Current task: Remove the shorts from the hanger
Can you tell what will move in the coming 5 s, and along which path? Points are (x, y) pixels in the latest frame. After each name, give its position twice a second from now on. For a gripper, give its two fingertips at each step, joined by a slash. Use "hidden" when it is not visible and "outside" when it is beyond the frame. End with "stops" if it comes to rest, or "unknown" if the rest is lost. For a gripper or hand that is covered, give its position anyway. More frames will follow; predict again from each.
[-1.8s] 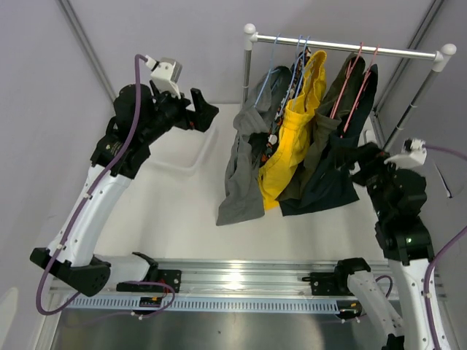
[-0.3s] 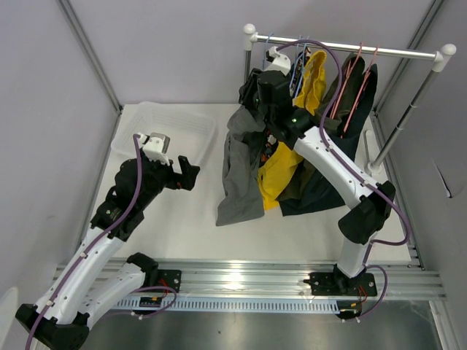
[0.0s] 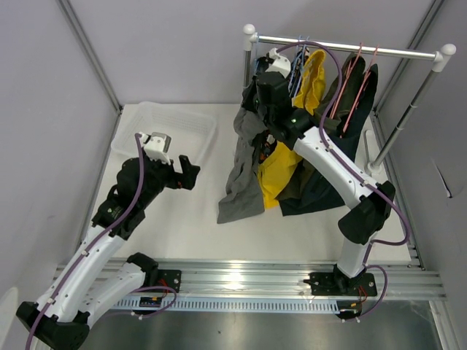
grey shorts: (246, 149) (251, 134) (253, 130) (252, 132) (251, 140) (241, 153) (241, 157) (223, 145) (164, 107) (177, 103) (179, 133)
blue wire hanger: (257, 80) (262, 69) (263, 67) (263, 73) (266, 80) (272, 99) (279, 108) (294, 125) (306, 137) (307, 137) (281, 102)
robot's left gripper: (173, 161)/(198, 167) (176, 162)/(201, 168) (215, 168)/(230, 187) (237, 176)/(253, 198) (250, 174)/(250, 174) (225, 208)/(225, 208) (228, 206)/(228, 206) (200, 117)/(200, 117) (129, 21)/(129, 21) (157, 60)/(157, 60) (135, 129)/(162, 121)
robot's right gripper: (245, 93)/(245, 93) (246, 90)/(246, 90) (251, 91)/(251, 91) (247, 91)/(247, 91) (247, 99)/(247, 99) (259, 96)/(259, 96) (270, 104)/(270, 104) (277, 129)/(277, 129) (300, 138)/(300, 138) (298, 143)/(298, 143) (272, 104)/(272, 104)

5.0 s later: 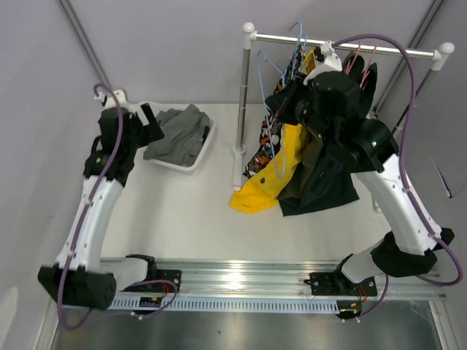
dark navy shorts: (336, 157) (336, 157) (336, 157) (336, 157) (336, 157) (336, 157) (336, 157) (336, 158) (345, 157) (363, 152) (359, 157)
blue wire hanger: (278, 98) (265, 87) (259, 91) (257, 92) (257, 88) (256, 90) (259, 90) stops
pink wire hanger: (360, 90) (360, 90) (360, 90) (360, 90) (360, 90) (360, 90) (360, 90) (365, 91) (379, 93) (399, 95) (395, 100)
robot's left gripper: (131, 134)/(158, 125) (140, 170)/(166, 164) (146, 170)/(171, 165) (147, 169)/(172, 165) (147, 169)/(172, 165) (148, 169)/(172, 165) (148, 169)/(173, 165) (149, 170)/(173, 166) (215, 166)/(237, 181) (300, 176)/(314, 203) (337, 179)/(350, 208)
robot's right gripper: (269, 99)/(269, 99) (259, 89)/(259, 89) (250, 97)/(273, 102) (278, 79)/(307, 86) (304, 82)/(327, 91) (345, 96)/(366, 106) (352, 107)/(369, 116) (355, 109)/(355, 109) (368, 104)/(368, 104) (382, 112)/(382, 112) (378, 119)/(378, 119)

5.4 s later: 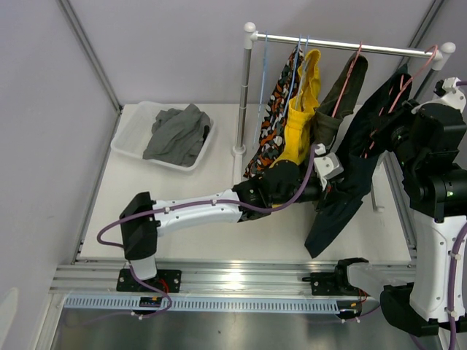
dark navy shorts: (355, 160) (338, 178) (332, 202) (324, 229) (297, 248) (260, 251) (216, 191) (172, 125) (168, 121) (171, 131) (173, 136)
pink wire hanger: (393, 104) (384, 118) (382, 136) (381, 120) (383, 103) (388, 100) (392, 107) (392, 104) (389, 104) stops
robot's left gripper: (350, 195)/(350, 195) (310, 241)/(310, 241) (357, 194)/(357, 194) (315, 233)/(315, 233) (255, 248)/(255, 248) (230, 226)/(230, 226) (198, 136)/(198, 136) (138, 27)/(138, 27) (148, 54)/(151, 54) (155, 126)/(182, 124) (159, 159)/(186, 161)
robot's right gripper: (377, 119)/(377, 119) (375, 122)/(375, 122) (378, 139)/(378, 139) (371, 126)/(371, 126) (379, 98)/(379, 98) (379, 106)/(379, 106) (372, 104)/(396, 123) (369, 118)/(392, 137) (362, 130)/(385, 147) (364, 98)/(385, 115) (327, 83)/(348, 97)

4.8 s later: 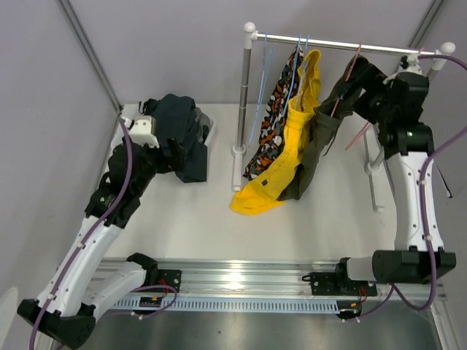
olive green shorts: (325, 128) (325, 128) (322, 127) (329, 125) (335, 139) (333, 142) (331, 146) (324, 168) (330, 172) (325, 176) (306, 200)
pink wire hanger: (385, 104) (389, 103) (387, 102) (388, 103) (390, 106) (392, 109) (393, 112) (395, 110) stops
pink wire hanger: (346, 81) (345, 81) (341, 79) (353, 73) (359, 79) (359, 82) (358, 89) (355, 104) (366, 106) (369, 117) (368, 113)
robot's left gripper: (157, 148)/(185, 149) (163, 165)/(189, 168) (168, 163)/(194, 167) (255, 138)/(275, 158) (311, 168)/(324, 193) (313, 179)/(324, 207) (326, 184)/(326, 185) (309, 227)/(309, 227) (318, 245)/(318, 246) (335, 204)/(335, 204) (312, 185)/(312, 185)
robot's right gripper: (338, 87)/(358, 102) (331, 80)/(343, 87) (336, 86)/(336, 86) (349, 78)/(349, 78) (352, 84)/(352, 84) (351, 85)/(351, 85) (354, 89)/(354, 89) (351, 100)/(351, 100) (366, 89)/(366, 89) (365, 97)/(365, 97) (366, 92)/(366, 92)

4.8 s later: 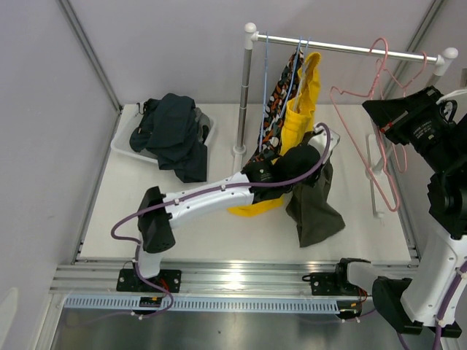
olive green shorts: (315, 198) (285, 204) (172, 108) (176, 115) (179, 120) (180, 126) (180, 131) stops
yellow shorts: (287, 146) (287, 146) (287, 146) (287, 146) (287, 146) (287, 146) (287, 146) (287, 146) (293, 148) (310, 160) (314, 164)
orange camouflage shorts: (276, 120) (276, 120) (276, 120) (276, 120) (276, 120) (276, 120) (276, 120) (276, 120) (279, 122) (285, 121) (286, 122)
pink wire hanger: (369, 124) (366, 89) (356, 97) (356, 103) (351, 95) (347, 96) (350, 98) (350, 98) (349, 106) (360, 106) (363, 104)
blue wire hanger: (302, 77) (302, 77) (302, 77) (302, 77) (302, 77) (302, 77) (302, 77) (303, 77) (315, 73) (336, 79) (343, 81)
robot's left gripper: (318, 166)/(318, 166) (276, 154)/(276, 155) (166, 41)/(166, 41) (157, 60)/(157, 60) (152, 112)/(178, 109) (145, 128)/(175, 128) (160, 156)/(186, 158) (159, 156)/(186, 158) (189, 151)/(214, 161) (289, 162)/(302, 190) (323, 192)/(323, 192)
robot's right gripper: (367, 102)/(367, 102) (365, 72)/(365, 72) (354, 84)/(354, 84) (354, 96)/(354, 96) (344, 94)/(361, 112) (342, 73)/(362, 83) (295, 79)/(304, 83) (295, 88)/(299, 89) (313, 82)/(313, 82) (336, 92)/(336, 92) (333, 95)/(333, 95)

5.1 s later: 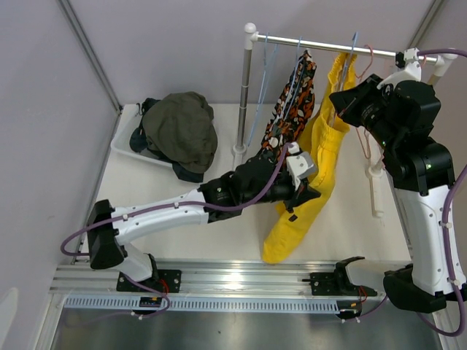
yellow shorts: (314, 164) (299, 176) (300, 183) (242, 157) (83, 128) (146, 131) (143, 130) (142, 125) stops
orange camouflage shorts: (286, 122) (282, 128) (287, 122) (289, 112) (281, 133) stops
pink wire hanger: (394, 110) (394, 109) (391, 98) (397, 99) (394, 101) (398, 101) (400, 108) (412, 108) (415, 106) (405, 107) (401, 108)
pink wire hanger: (363, 103) (356, 104) (350, 104) (346, 98) (347, 96) (353, 99) (350, 102) (359, 103) (356, 103) stops
blue wire hanger: (343, 82) (339, 108) (344, 133) (344, 137) (339, 137) (331, 138) (332, 111) (341, 94) (335, 100) stops
robot's left gripper: (320, 195)/(320, 195) (294, 235)/(294, 235) (311, 122)/(311, 122) (207, 63)/(207, 63) outside (161, 61)/(161, 61) (165, 115)/(192, 114) (160, 160)/(187, 162) (162, 167)/(189, 170) stops
robot's right gripper: (334, 95)/(334, 95) (336, 93)/(336, 93) (341, 126)/(341, 126) (339, 125)/(339, 125) (337, 126)/(337, 126) (329, 132)/(329, 132) (328, 106)/(328, 106) (341, 87)/(341, 87) (329, 82)/(352, 98) (273, 82)/(297, 89) (280, 90)/(282, 90)

